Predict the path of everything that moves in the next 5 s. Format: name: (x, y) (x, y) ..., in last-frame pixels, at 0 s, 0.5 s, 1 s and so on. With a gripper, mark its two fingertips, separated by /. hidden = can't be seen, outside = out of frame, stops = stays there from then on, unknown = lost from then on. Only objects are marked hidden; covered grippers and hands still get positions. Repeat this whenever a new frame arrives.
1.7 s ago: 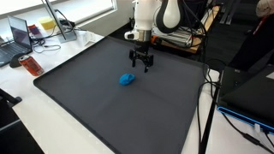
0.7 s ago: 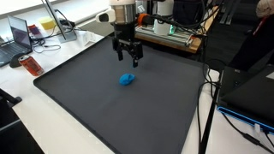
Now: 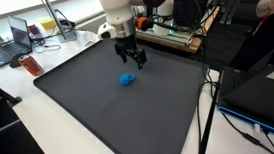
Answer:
blue dough lump: (127, 79) (127, 79) (127, 79) (126, 79) (125, 75) (124, 70) (118, 52) (115, 33) (117, 17) (123, 13) (130, 18)
gripper: (126, 62)/(140, 68) (124, 69)/(138, 76) (122, 74)/(135, 80) (122, 76)/(133, 81) (124, 78)/(128, 80) (126, 74)/(126, 74) (121, 56)/(121, 56) (117, 41)/(117, 41) (119, 24)/(119, 24) (118, 16)/(125, 18) (115, 12)/(131, 16)

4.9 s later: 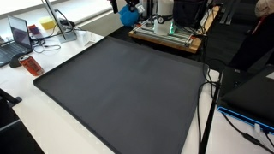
blue dough lump: (129, 16) (134, 32) (140, 47) (145, 62) stops
gripper: (116, 13)/(130, 17) (116, 12)/(132, 16) (115, 16)/(130, 19) (116, 19)/(131, 21) (127, 26)/(142, 30) (140, 32)/(153, 38) (147, 33)/(160, 40) (148, 35)/(160, 43) (146, 42)/(157, 50) (145, 48)/(155, 56) (145, 52)/(156, 60)

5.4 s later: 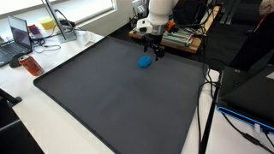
gripper: (146, 52)/(156, 60) (143, 49)/(154, 56) (136, 47)/(148, 52) (131, 48)/(142, 50) (129, 51)/(140, 51) (131, 52)/(141, 51) (131, 53)/(141, 53) (132, 53)/(142, 52) (133, 52)/(143, 52) (137, 52)/(146, 52) (140, 52)/(146, 55)

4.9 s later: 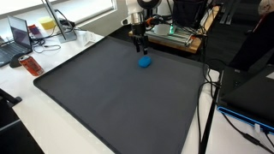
gripper: (139, 52)/(146, 54) (142, 52)/(147, 55) (142, 53)/(147, 55) (137, 50)/(142, 53) (135, 43)/(141, 46) (134, 43)/(142, 48) (136, 48)/(146, 55) (140, 50)/(152, 59) (142, 52)/(154, 61) (141, 54)/(152, 63) (139, 56)/(148, 66)

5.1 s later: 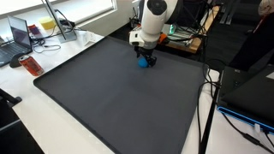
blue dough lump: (145, 62) (143, 62) (140, 55) (137, 47) (130, 28) (123, 9) hidden hidden hidden hidden hidden
gripper: (138, 57)/(148, 66) (140, 62)/(145, 66) (142, 62)/(142, 62) (137, 52)/(137, 52) (130, 35)/(130, 35) (122, 18)/(122, 18) outside outside outside outside outside

